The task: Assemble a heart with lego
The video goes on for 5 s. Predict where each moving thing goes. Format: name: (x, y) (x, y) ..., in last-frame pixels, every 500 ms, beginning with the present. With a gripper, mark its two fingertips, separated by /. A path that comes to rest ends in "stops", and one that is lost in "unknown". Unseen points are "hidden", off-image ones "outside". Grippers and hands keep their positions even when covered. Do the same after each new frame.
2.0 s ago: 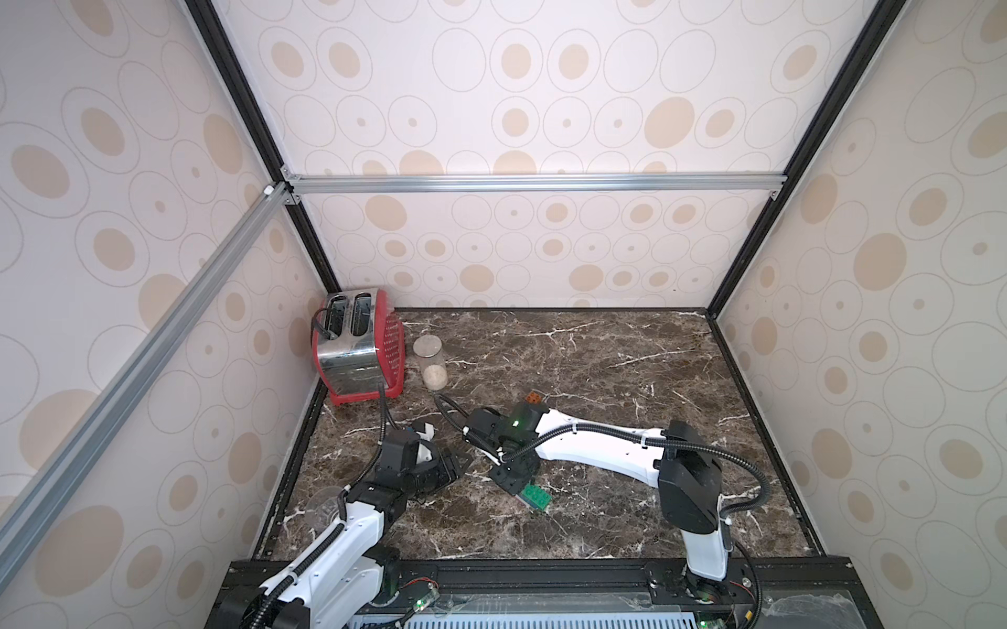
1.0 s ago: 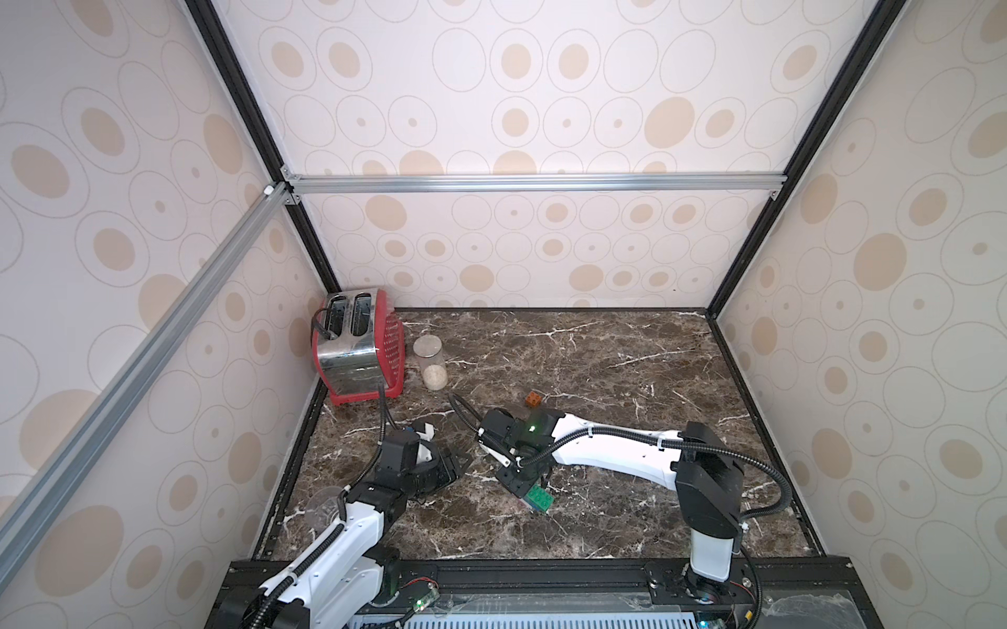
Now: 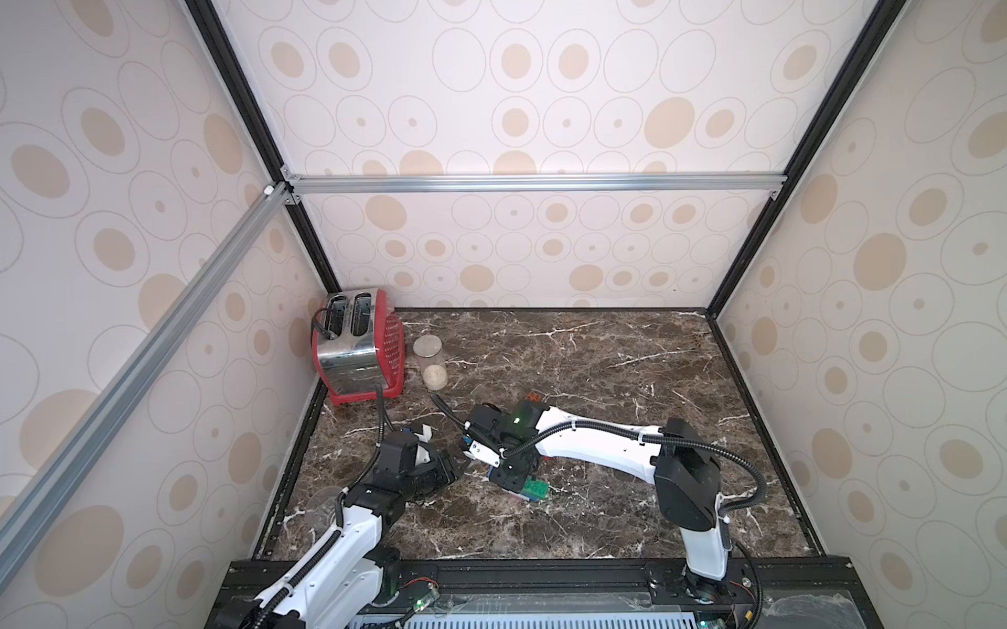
robot's left gripper: (452, 470)/(468, 460) (454, 471)/(471, 460) (459, 469)/(476, 458) (459, 467)/(476, 456) (459, 467)/(476, 456) (465, 464)/(482, 454) (481, 469)/(499, 461) stops
robot's right gripper: (503, 484)/(509, 471) (500, 470)/(517, 444) (538, 446)/(562, 431) (539, 451)/(558, 441) (543, 451)/(554, 446) (543, 440)/(553, 432) (515, 465)/(521, 454) (517, 481)/(522, 469) stops

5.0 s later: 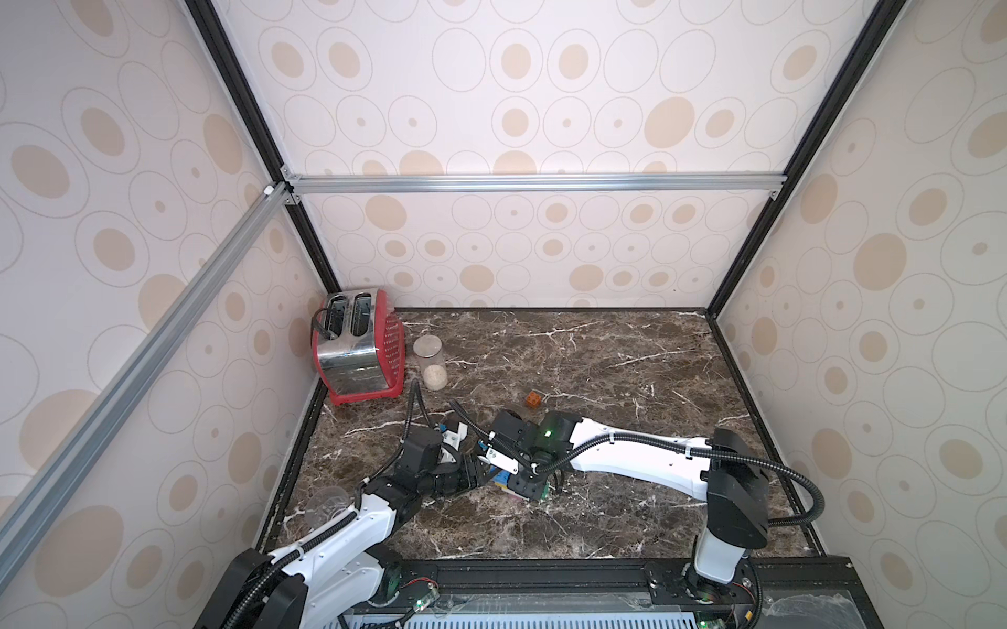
robot's left gripper: (487, 474)/(501, 467) (484, 477)/(499, 470) (482, 474)/(498, 468) (476, 471)/(493, 464) (461, 465)/(479, 455) stops
robot's right gripper: (517, 485)/(523, 472) (517, 485)/(523, 473) (519, 486)/(526, 470) (521, 459)/(535, 437) (529, 419)/(546, 401) (522, 406)/(537, 391) (528, 403)/(534, 395) (525, 415)/(531, 405) (541, 445)/(549, 434) stops

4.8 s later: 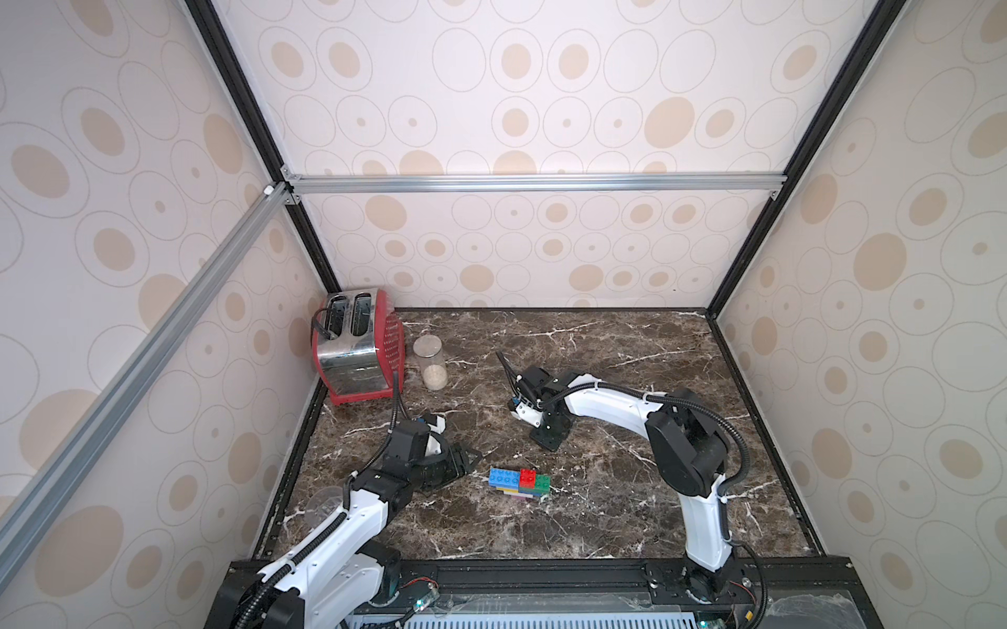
robot's right gripper: (544, 447)/(551, 438) (546, 442)/(552, 433) (510, 452)/(513, 440) (509, 475)/(511, 463) (506, 478)/(509, 466) (506, 481)/(509, 468) (507, 482)/(510, 469) (508, 478)/(511, 466) (518, 465)/(521, 454) (518, 476)/(525, 453) (535, 479)/(547, 448)

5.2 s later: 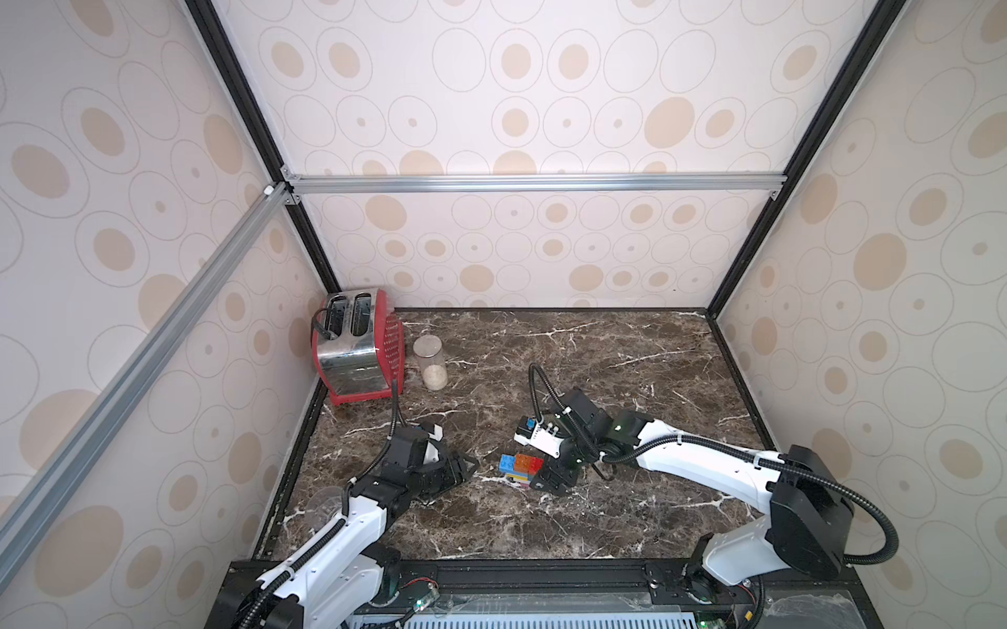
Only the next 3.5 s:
orange lego brick: (522, 462) (523, 460) (526, 444) stops
robot's left gripper: (458, 474)/(477, 464) (458, 474)/(478, 464) (458, 477)/(478, 466) (459, 471)/(479, 460) (427, 423)/(463, 415) (364, 396)/(404, 389) (363, 408)/(403, 401) (361, 395)/(401, 388)
robot's right gripper: (530, 484)/(542, 452) (528, 474)/(537, 456) (531, 461)/(537, 450) (532, 454)/(539, 443) (563, 421)/(588, 402) (664, 403)/(708, 408) (673, 402)/(715, 411) (653, 386)/(693, 389)

